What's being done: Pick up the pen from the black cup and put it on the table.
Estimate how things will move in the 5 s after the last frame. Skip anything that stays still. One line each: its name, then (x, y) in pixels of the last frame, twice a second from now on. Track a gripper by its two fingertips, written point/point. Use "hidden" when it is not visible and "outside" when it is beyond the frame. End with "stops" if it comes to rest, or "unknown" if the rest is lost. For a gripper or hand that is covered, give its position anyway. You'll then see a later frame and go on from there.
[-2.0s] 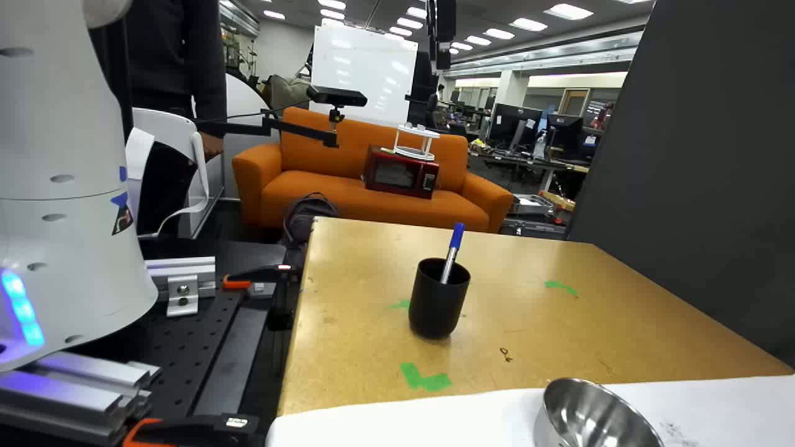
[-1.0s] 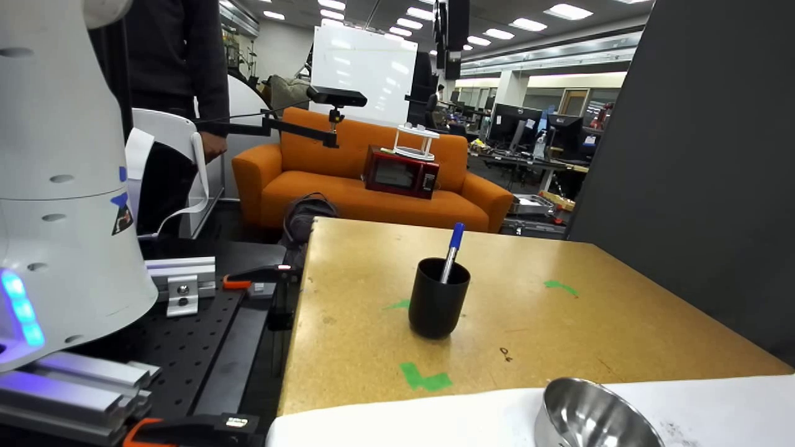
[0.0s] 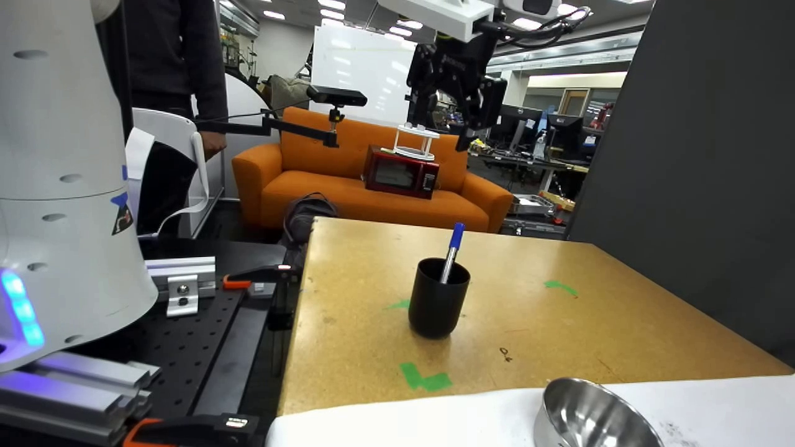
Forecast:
gripper: (462, 149)/(421, 123) (461, 147)/(419, 122) (465, 157)/(414, 133) (483, 203)/(430, 178) (506, 203)/(450, 185) (506, 203)/(451, 185) (500, 207)/(446, 189) (499, 218)/(442, 201) (490, 227)/(435, 213) (502, 253)/(445, 241) (490, 272)/(435, 258)

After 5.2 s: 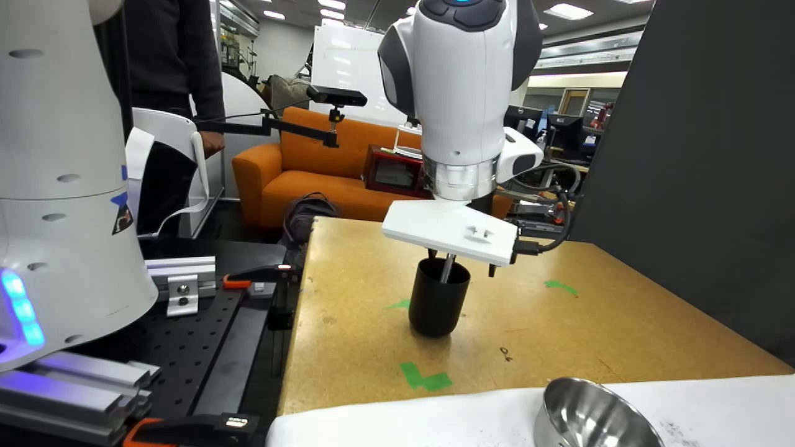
pen with blue cap: (447, 267) (447, 267) (451, 267) (452, 266) (467, 243) (455, 217) (416, 231) (404, 276) (405, 287) stops
gripper: (487, 273)/(433, 260) (475, 267)/(433, 257) (459, 266)/(446, 263) (457, 264)/(448, 262) (477, 233)/(467, 232) (460, 205)/(451, 205) (419, 225)/(411, 225) (409, 268)/(401, 269) (425, 260)/(397, 263) (411, 263)/(368, 257) (480, 190)/(430, 181)

